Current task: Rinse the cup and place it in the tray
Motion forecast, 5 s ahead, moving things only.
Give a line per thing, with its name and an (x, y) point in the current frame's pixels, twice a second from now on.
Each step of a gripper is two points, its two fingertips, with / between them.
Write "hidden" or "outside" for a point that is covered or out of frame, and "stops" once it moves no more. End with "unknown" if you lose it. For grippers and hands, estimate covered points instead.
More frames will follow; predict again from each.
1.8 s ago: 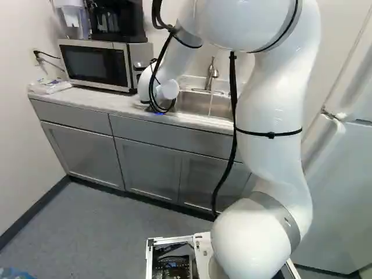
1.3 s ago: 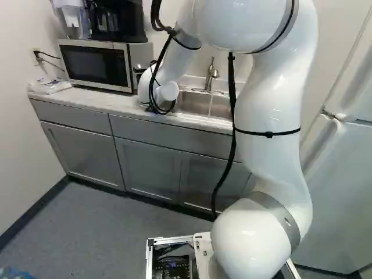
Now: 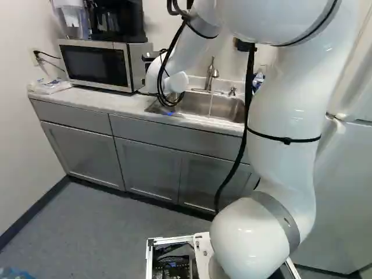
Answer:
black cup: hidden hidden hidden (178, 80) (185, 82) (194, 87) (202, 92) (209, 94) (213, 96) stops
robot gripper: (146, 80)/(159, 81) (155, 79)/(168, 81) (164, 79)/(176, 80) (172, 78)/(185, 79) (180, 80)/(192, 81) (188, 85)/(201, 87) (195, 91)/(208, 92) (203, 93)/(216, 94) (206, 94)/(219, 95) stops

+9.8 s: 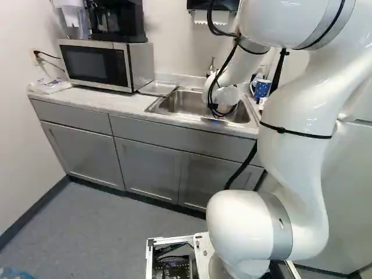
black cup: (213, 96) (210, 96) (206, 95) (199, 93) (191, 91) (184, 88) (177, 85) stops
robot gripper: (207, 94)/(220, 95) (203, 94)/(216, 95) (200, 94)/(213, 95) (193, 92)/(205, 93) (185, 89)/(198, 91) (178, 86)/(190, 87) (171, 83)/(184, 84) (168, 81)/(181, 82) (169, 80)/(181, 83) (170, 78)/(181, 84) (172, 77)/(181, 85)

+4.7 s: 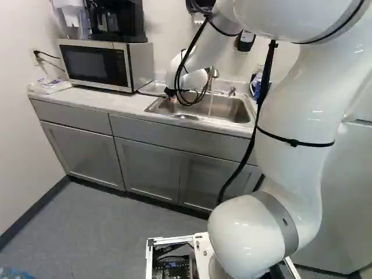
robot gripper: (171, 78)/(181, 85) (173, 76)/(181, 85) (175, 74)/(180, 86) (178, 73)/(178, 86) stops

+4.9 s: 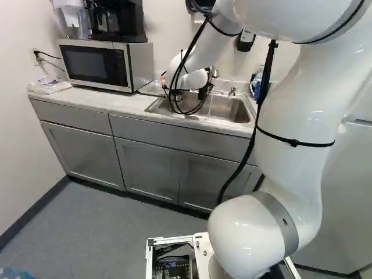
black cup: (177, 78) (177, 79) (176, 81) (176, 82) (175, 83) (175, 83) (174, 83) (174, 83) (172, 80) (169, 77) (165, 75)
robot gripper: (180, 72)/(176, 85) (178, 73)/(178, 86) (176, 74)/(180, 86) (173, 76)/(180, 86) (171, 78)/(181, 85) (169, 79)/(181, 84) (168, 81)/(181, 83) (168, 80)/(181, 82) (166, 78)/(179, 79) (163, 75)/(175, 76) (159, 73)/(171, 75)

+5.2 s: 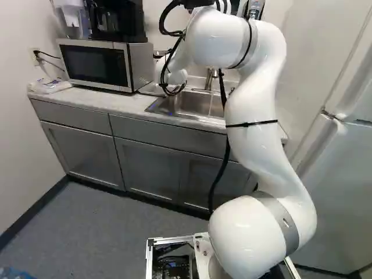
robot gripper: (158, 73)/(170, 74) (158, 76)/(169, 77) (158, 78)/(169, 79) (157, 79)/(169, 80) (154, 79)/(172, 80) (153, 79)/(174, 80) (152, 75)/(174, 76) (152, 70)/(174, 72) (152, 65)/(174, 66) (152, 59)/(174, 61) (152, 55)/(175, 56)

